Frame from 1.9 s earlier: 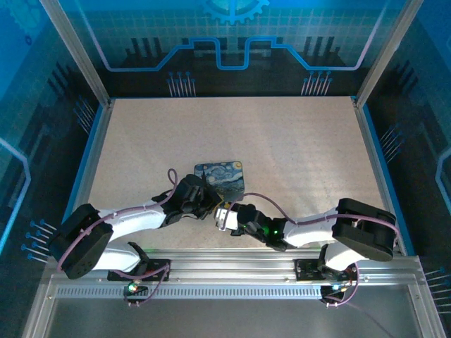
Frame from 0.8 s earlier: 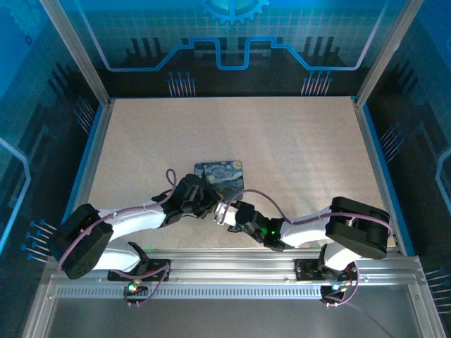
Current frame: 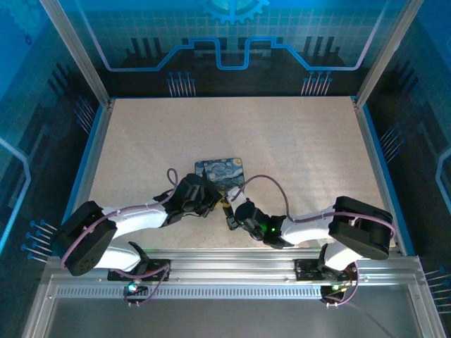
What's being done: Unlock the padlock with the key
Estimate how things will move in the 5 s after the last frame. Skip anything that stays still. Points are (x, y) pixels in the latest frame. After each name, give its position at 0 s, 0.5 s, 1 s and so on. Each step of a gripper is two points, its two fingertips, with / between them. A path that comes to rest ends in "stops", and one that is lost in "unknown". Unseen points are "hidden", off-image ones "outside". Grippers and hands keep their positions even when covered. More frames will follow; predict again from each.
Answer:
small blue padlock: (223, 196) (224, 196) (225, 196) (226, 201) (227, 204) (224, 206) (222, 208) (222, 208) (223, 205) stops
small silver key: hidden hidden hidden (231, 208) (231, 209) (226, 212) (221, 214) (221, 214) (221, 211) stops
robot's left gripper: (221, 199)/(222, 198) (222, 199)/(222, 198) (221, 201)/(223, 198) (217, 206)/(223, 198) (208, 203)/(217, 196) (195, 197)/(207, 188) (184, 192)/(200, 181) (188, 196)/(203, 187) (192, 198)/(205, 190) stops
robot's right gripper: (226, 204)/(226, 203) (226, 204)/(227, 204) (227, 204)/(227, 204) (232, 207)/(232, 207) (232, 209)/(233, 209) (232, 212)/(234, 212) (232, 209)/(239, 209) (227, 208)/(241, 205) (227, 195)/(240, 191) (225, 194)/(238, 188) (227, 203)/(235, 199)

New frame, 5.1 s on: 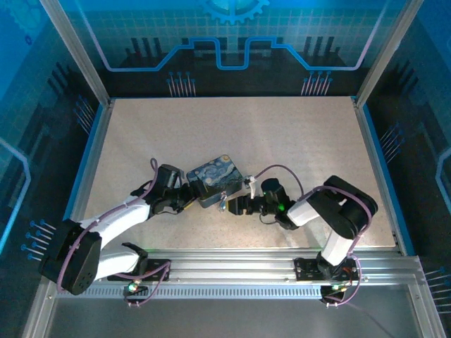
small blue padlock: (223, 204) (223, 204) (222, 203) (222, 203) (222, 204) (223, 203) (224, 202) (224, 201) (225, 200) (227, 199) (233, 198)
small silver key: (222, 209) (222, 210) (221, 209) (220, 210) (219, 209) (220, 209) (221, 207) (221, 206) (222, 205) (223, 204) (229, 203)
robot's right gripper: (226, 203)/(234, 201) (222, 200)/(228, 198) (220, 199)/(225, 198) (221, 199)/(225, 198) (223, 199)/(225, 199) (225, 200)/(227, 199) (226, 198)/(227, 198) (227, 197)/(228, 197) (228, 196)/(229, 197) (231, 194)/(232, 195) (235, 195)/(236, 195)

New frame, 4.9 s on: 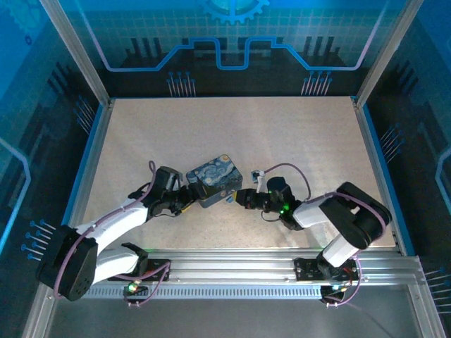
small blue padlock: (230, 198) (244, 200) (268, 218) (269, 223) stops
small silver key: (226, 203) (240, 206) hidden (272, 230) stops
robot's left gripper: (190, 204)/(204, 194) (181, 199)/(197, 188) (179, 199)/(196, 188) (179, 200)/(196, 189) (174, 193)/(194, 182) (147, 171)/(170, 161) (133, 170)/(158, 163) (137, 165)/(163, 162) (142, 157)/(167, 155) stops
robot's right gripper: (234, 194)/(235, 194) (247, 198)/(249, 198) (267, 214)/(269, 214) (271, 215)/(273, 215) (272, 202)/(280, 201) (286, 178)/(307, 181) (294, 170)/(318, 171) (294, 162)/(317, 160) (292, 160)/(315, 157) stops

